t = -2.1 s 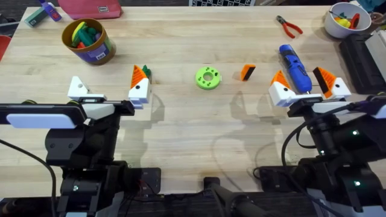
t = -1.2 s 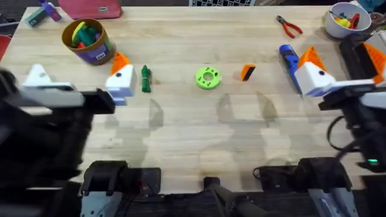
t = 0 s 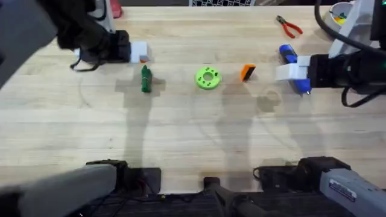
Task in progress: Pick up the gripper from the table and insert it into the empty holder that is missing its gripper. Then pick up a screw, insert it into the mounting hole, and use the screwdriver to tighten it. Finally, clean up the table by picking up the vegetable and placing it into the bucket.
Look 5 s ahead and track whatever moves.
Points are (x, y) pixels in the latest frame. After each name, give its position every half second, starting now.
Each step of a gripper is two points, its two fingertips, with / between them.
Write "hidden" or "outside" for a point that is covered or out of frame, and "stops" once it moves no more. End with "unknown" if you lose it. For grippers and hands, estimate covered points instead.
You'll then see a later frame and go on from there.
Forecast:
left gripper: (90, 57)/(143, 63) (117, 69)/(150, 77) (129, 74)/(145, 83) (124, 68)/(139, 76) (102, 53)/(123, 58) (90, 71)/(130, 76) (76, 76)/(137, 80) (83, 71)/(148, 80) (103, 65)/(166, 82) (121, 65)/(180, 90) (136, 74)/(187, 106)

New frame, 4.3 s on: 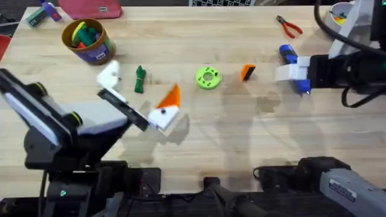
left gripper: (115, 61)/(177, 84) (130, 70)/(184, 99) (145, 79)/(191, 115) (160, 89)/(198, 131) stops
right gripper: (283, 74)/(345, 74) (283, 74)/(345, 74) (283, 74)/(345, 74) (283, 74)/(345, 74) (283, 74)/(345, 74) (284, 72)/(346, 72) (257, 69)/(295, 67) (237, 69)/(268, 66) (238, 74)/(260, 72) (244, 74)/(256, 73) (247, 73)/(252, 74)

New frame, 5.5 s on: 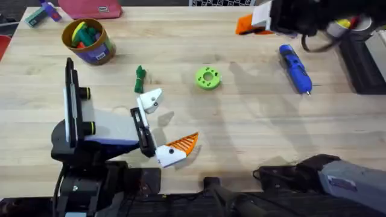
orange gripper finger piece: (249, 25) (227, 48) (206, 71) (197, 84) (192, 93) (186, 98) (180, 102) (173, 105) (169, 102) (164, 100) (162, 100)
left gripper: (161, 89)/(198, 132) (161, 89)/(198, 132) (161, 89)/(198, 132) (161, 89)/(198, 132) (161, 89)/(198, 132) (161, 89)/(198, 132) (161, 89)/(198, 132) (161, 89)/(198, 132) (161, 89)/(198, 132) (165, 90)/(198, 131) (182, 97)/(198, 131)
right gripper: (250, 28)/(255, 33) (229, 51)/(233, 58) (207, 74)/(212, 83) (200, 85)/(205, 93) (197, 93)/(201, 100) (191, 97)/(196, 104) (186, 100)/(190, 107) (180, 104)/(184, 110) (175, 100)/(179, 107) (170, 98)/(175, 105) (166, 97)/(172, 105)

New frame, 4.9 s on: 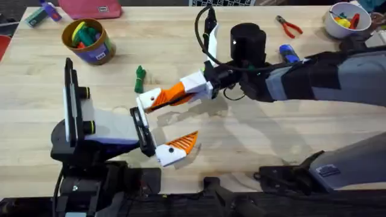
right gripper: (166, 98)/(171, 105) (162, 94)/(174, 103) (166, 87)/(183, 99) (197, 73)/(216, 85) (208, 68)/(237, 65) (206, 74)/(228, 70) (207, 76)/(223, 74) (208, 76)/(221, 74) stops

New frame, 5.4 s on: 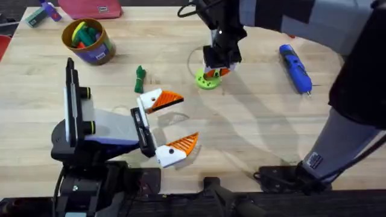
small black screw: (217, 74) (217, 74) (217, 74) (217, 74) (217, 74) (217, 74) (219, 71) (212, 51) hidden hidden hidden
right gripper: (210, 77)/(220, 75) (210, 71)/(221, 70) (210, 74)/(221, 72) (210, 76)/(220, 74) (211, 76)/(219, 75) (213, 76)/(218, 76) (216, 71)/(220, 71) (209, 51)/(214, 50) (190, 57)/(194, 57) (167, 85)/(172, 86) (157, 93)/(161, 94)

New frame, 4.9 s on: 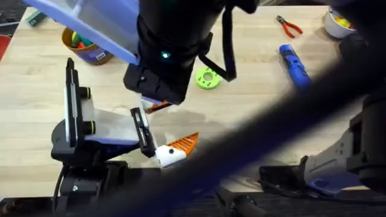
right gripper: (158, 92)/(162, 93) (155, 95)/(159, 96) (153, 93)/(157, 94) (152, 95)/(156, 96) (152, 97)/(156, 98) (152, 98)/(156, 98) (151, 98)/(155, 99) (151, 99)/(155, 98) (152, 100)/(154, 98) (150, 100)/(159, 81) (150, 89)/(166, 64)

